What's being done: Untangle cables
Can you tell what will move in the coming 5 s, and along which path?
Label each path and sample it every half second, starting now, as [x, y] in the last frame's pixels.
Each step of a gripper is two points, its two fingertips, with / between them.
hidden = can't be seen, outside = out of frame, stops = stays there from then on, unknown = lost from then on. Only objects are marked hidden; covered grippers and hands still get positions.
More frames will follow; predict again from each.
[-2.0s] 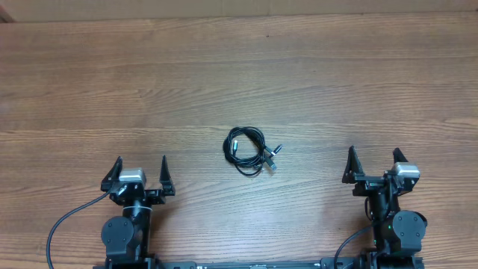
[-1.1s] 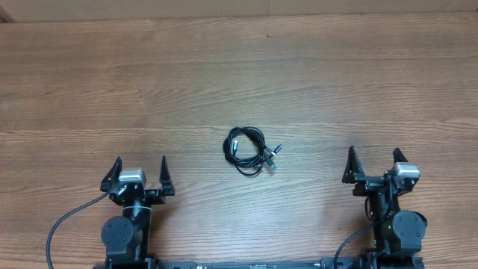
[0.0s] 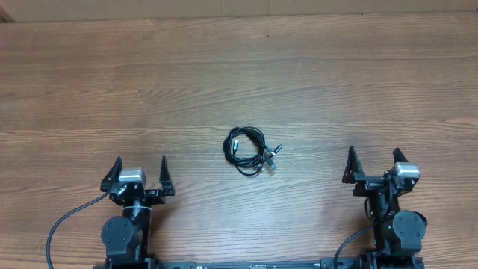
robot's left gripper: [122, 159]/[163, 157] [122, 159]/[163, 157] [122, 159]/[163, 157] [122, 159]/[163, 157] [122, 159]/[163, 157] [124, 159]/[164, 157] [125, 159]/[164, 156] [126, 165]/[165, 161] [124, 165]/[164, 162] [127, 164]/[167, 162] [127, 150]/[167, 147]

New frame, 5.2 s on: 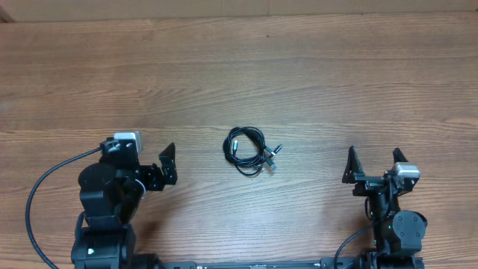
black coiled cable bundle: [248, 151] [248, 151] [248, 151] [248, 151] [248, 151] [248, 151] [248, 151] [248, 151] [248, 151] [252, 156] [240, 163]
robot's left gripper: [133, 146]/[172, 146] [151, 145]/[187, 150] [172, 144]/[207, 151] [189, 157]/[224, 161] [200, 157]/[234, 159] [213, 152]/[246, 151] [214, 149]/[247, 147] [214, 149]/[247, 147] [218, 162]/[240, 153] [235, 158]/[238, 156] [230, 145]/[230, 145]

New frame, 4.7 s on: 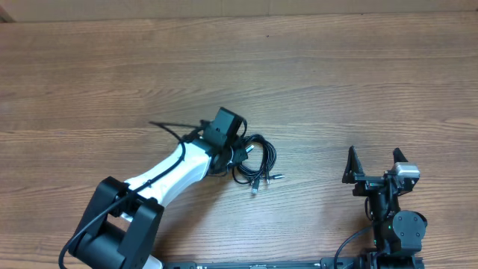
black coiled cable bundle: [255, 160] [231, 164] [227, 162] [224, 160] [223, 152] [235, 126] [236, 122] [240, 120] [252, 123] [260, 126] [267, 136]
robot's left gripper: [235, 156]/[236, 156] [213, 148]/[221, 150] [199, 168]/[224, 160] [208, 173]/[216, 166] [204, 150]/[205, 150] [215, 123]/[215, 123] [214, 121]/[214, 121] [224, 111]/[224, 111] [239, 111]/[239, 111] [246, 116]/[246, 116] [254, 125]/[254, 125]
robot's right gripper: [353, 148]/[393, 149] [353, 148]/[393, 149] [353, 148]/[393, 149] [353, 148]/[393, 149] [353, 148]/[393, 149] [353, 148]/[393, 149] [353, 148]/[393, 149] [322, 163]/[351, 149] [303, 169]/[317, 157] [293, 153]/[301, 143] [281, 139]/[291, 138]

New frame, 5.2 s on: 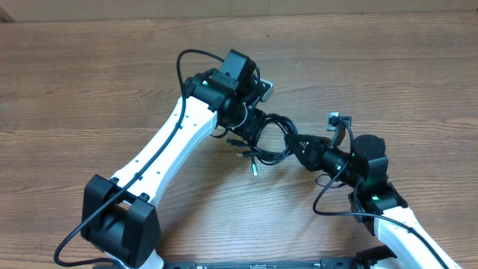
black coiled cable bundle: [270, 140] [270, 135] [263, 137] [261, 143] [261, 146] [261, 149] [262, 143] [257, 121] [245, 100] [247, 116] [247, 127]
robot's left gripper: [256, 128]/[257, 128] [263, 119]/[263, 119] [240, 99]/[242, 99] [243, 102]/[250, 104] [250, 109]/[260, 122] [266, 114]/[273, 131] [268, 125]/[268, 126] [270, 105]/[270, 106] [231, 76]/[231, 76] [245, 98]/[245, 98] [246, 105]/[247, 105]
robot's right gripper: [287, 137]/[290, 137] [286, 140]/[286, 140] [280, 149]/[280, 149] [280, 149]/[280, 149] [280, 152]/[280, 152] [277, 155]/[277, 155] [276, 147]/[276, 147] [282, 138]/[282, 138] [280, 153]/[282, 153] [279, 136]/[288, 133] [269, 132]/[279, 125]

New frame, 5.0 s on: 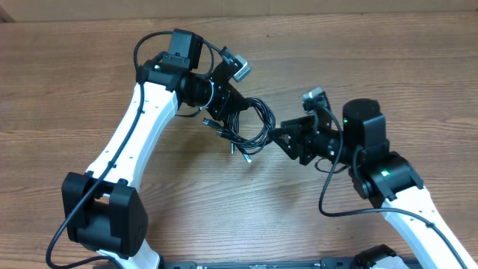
black coiled cable bundle: [247, 127] [247, 129] [246, 129] [247, 120] [237, 103] [236, 107] [237, 115] [238, 123] [236, 119] [234, 112] [228, 126]
robot's left gripper: [246, 105]/[247, 105] [247, 107]/[247, 107] [251, 106]/[251, 106] [247, 89]/[248, 89] [221, 75]/[221, 75] [231, 95]/[231, 95] [240, 101]/[240, 101] [244, 101]/[244, 101] [246, 99]/[246, 99] [236, 83]/[241, 83] [190, 80]/[213, 75]
robot's right gripper: [269, 132]/[279, 125] [262, 134]/[269, 128] [260, 140]/[263, 137] [268, 139]/[268, 139] [264, 144]/[267, 142] [259, 125]/[268, 120] [255, 129]/[262, 125] [248, 140]/[252, 136] [238, 139]/[241, 136] [241, 134]/[241, 134] [237, 144]/[237, 144]

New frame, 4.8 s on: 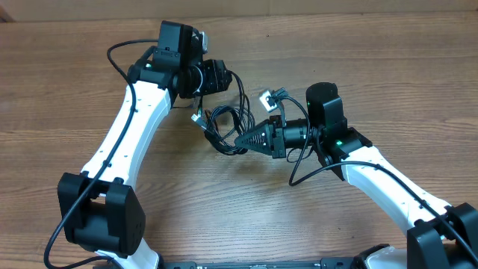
black coiled cable bundle: [228, 123] [228, 130] [245, 115] [246, 113] [246, 105] [225, 86] [166, 66] [210, 74] [229, 83] [247, 91] [258, 92]
robot's left gripper: [210, 83]/[229, 77] [177, 84]/[209, 74] [211, 110]/[232, 104] [222, 122]/[244, 118] [232, 105]/[249, 109] [213, 75]/[229, 77] [154, 71]/[157, 69] [204, 82]/[206, 81] [234, 95]/[236, 94] [248, 101]/[250, 100] [264, 100]/[265, 100]
robot's right gripper: [237, 141]/[237, 141] [236, 139]/[236, 139] [246, 118]/[246, 118] [242, 111]/[242, 111] [240, 113]/[240, 113] [244, 111]/[244, 111] [245, 147]/[244, 146] [250, 106]/[258, 103] [262, 93]/[273, 92] [272, 81]/[285, 81] [291, 88]/[303, 90]

